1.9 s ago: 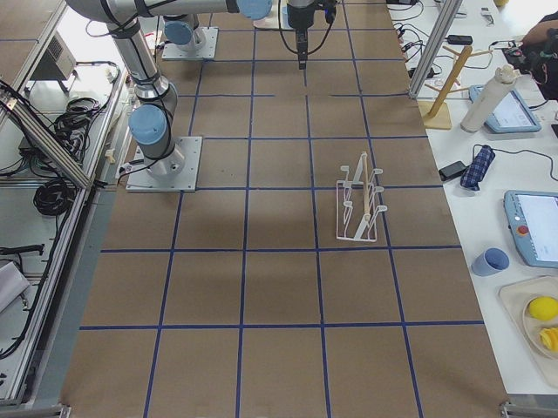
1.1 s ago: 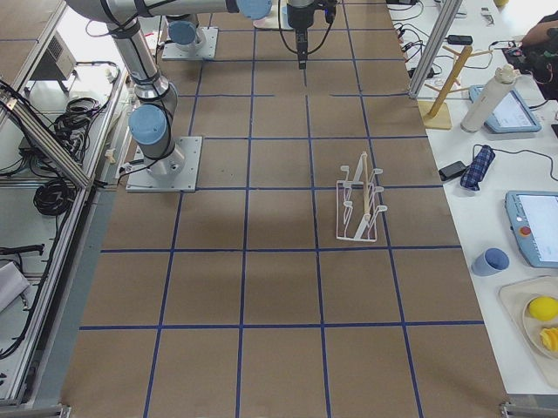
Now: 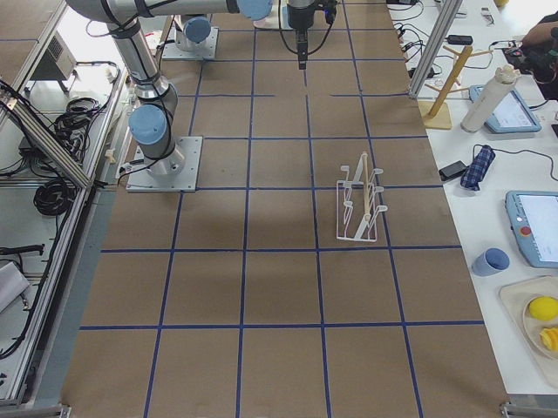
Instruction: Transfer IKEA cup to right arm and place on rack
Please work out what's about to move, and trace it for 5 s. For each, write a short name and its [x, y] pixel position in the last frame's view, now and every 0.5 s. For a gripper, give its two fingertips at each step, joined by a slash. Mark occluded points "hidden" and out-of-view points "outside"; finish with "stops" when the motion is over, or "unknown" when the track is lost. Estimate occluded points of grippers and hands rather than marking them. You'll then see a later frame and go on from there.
robot's left gripper: [302, 1]/[294, 9] [303, 6]/[295, 13] [305, 11]/[296, 17] [302, 14]/[296, 19] [296, 17]/[295, 18] [297, 8]/[297, 8] [297, 2]/[297, 2] [297, 9]/[297, 9] [289, 20]/[289, 19] stops
robot's right gripper: [302, 53]/[302, 70] [301, 53]/[302, 70] [301, 53]/[302, 70] [301, 53]/[302, 70] [302, 53]/[303, 70] [304, 50]/[305, 69] [303, 42]/[300, 67] [304, 22]/[297, 51] [313, 2]/[304, 31] [325, 3]/[313, 32] [313, 6]/[297, 32]

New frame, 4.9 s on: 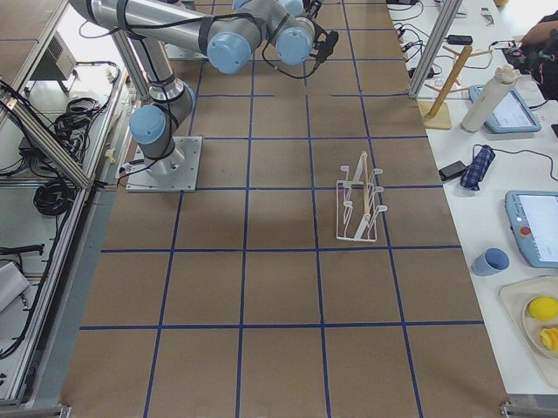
robot's left gripper: [292, 17]/[292, 16] [290, 18]/[290, 17] [290, 18]/[290, 17] [290, 19]/[290, 18] [290, 18]/[290, 18] [290, 19]/[290, 18] [290, 19]/[290, 18] [289, 26]/[291, 11] [298, 23]/[302, 1] [295, 28]/[299, 10] [294, 33]/[296, 25]
robot's right gripper: [316, 7]/[301, 34] [305, 3]/[287, 28] [300, 2]/[280, 24] outside/[277, 21] outside/[277, 21] outside/[279, 20] [295, 2]/[281, 17] [295, 1]/[282, 16] [298, 0]/[284, 16] [295, 24]/[285, 42] [307, 78]/[302, 96]

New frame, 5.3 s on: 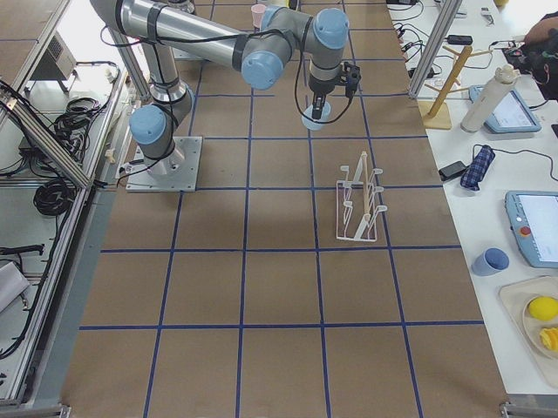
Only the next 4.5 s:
light blue cup: [316, 116] [325, 130] [334, 145] [344, 159] [344, 167] [343, 175] stops
robot's left gripper: [294, 28]/[295, 27] outside/[299, 7] outside stops
robot's right gripper: [319, 102]/[316, 118] [333, 126]/[332, 141] [342, 139]/[342, 153] [346, 145]/[346, 159] [347, 153]/[347, 166] [349, 159]/[349, 174] [345, 145]/[346, 166] [332, 105]/[332, 126] [302, 64]/[302, 83] [291, 46]/[293, 63]

